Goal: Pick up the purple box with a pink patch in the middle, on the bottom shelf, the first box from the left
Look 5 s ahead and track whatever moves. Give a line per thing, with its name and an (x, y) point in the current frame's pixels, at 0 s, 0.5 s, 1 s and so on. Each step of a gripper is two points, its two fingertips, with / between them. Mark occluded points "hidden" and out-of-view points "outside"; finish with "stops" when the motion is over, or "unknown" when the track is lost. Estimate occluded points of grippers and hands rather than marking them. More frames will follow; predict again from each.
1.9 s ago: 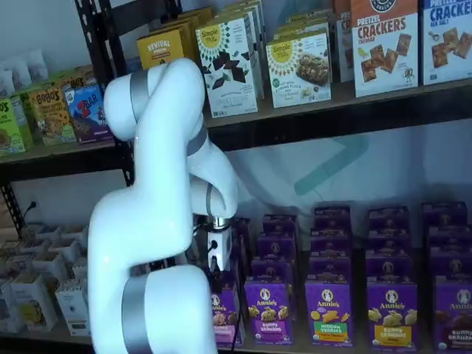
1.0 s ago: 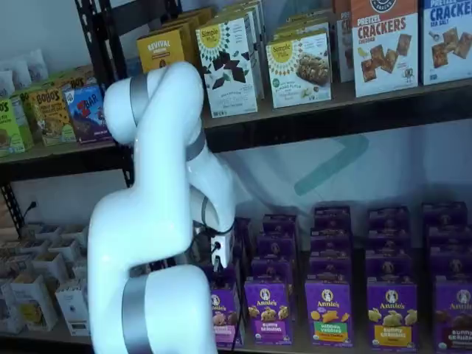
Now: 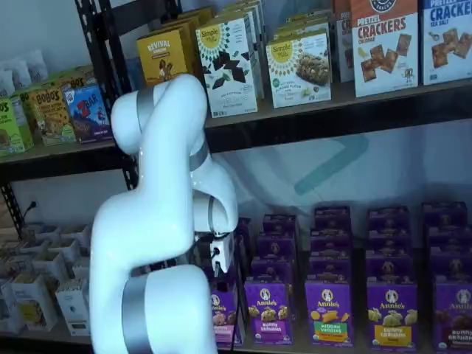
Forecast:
gripper: (223, 289)/(230, 264) (222, 289)/(230, 266) (222, 291)/(229, 269) (221, 292)/(228, 270) (221, 294)/(229, 271) (220, 299)/(227, 276) (219, 302)/(226, 279) (220, 304)/(227, 281) stops

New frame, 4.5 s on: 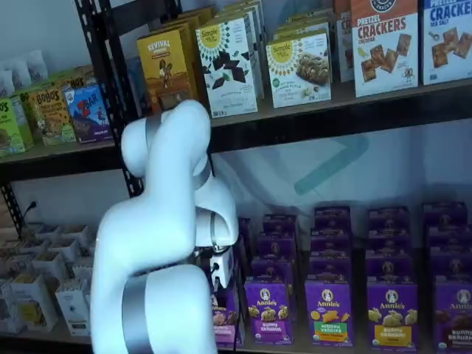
gripper: (223, 304)/(230, 281) (222, 304)/(229, 281) (221, 306)/(229, 283) (222, 306)/(229, 283) (223, 305)/(229, 282) (221, 307)/(228, 284) (220, 309)/(227, 287) (221, 306)/(226, 290) (221, 306)/(225, 291) (221, 305)/(224, 294) (221, 304)/(224, 295)

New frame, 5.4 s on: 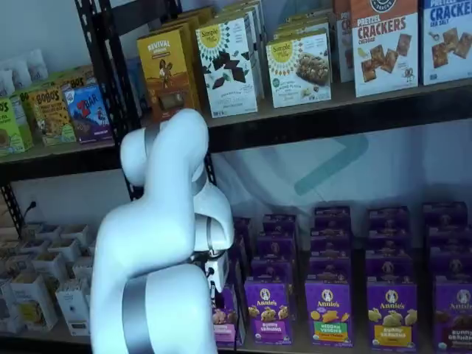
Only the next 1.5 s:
purple box with pink patch: (220, 313) (218, 314) (215, 316) (217, 323)
gripper: (221, 303)/(223, 294) (217, 303)/(220, 294) (215, 306)/(218, 296) (216, 311)/(219, 301)

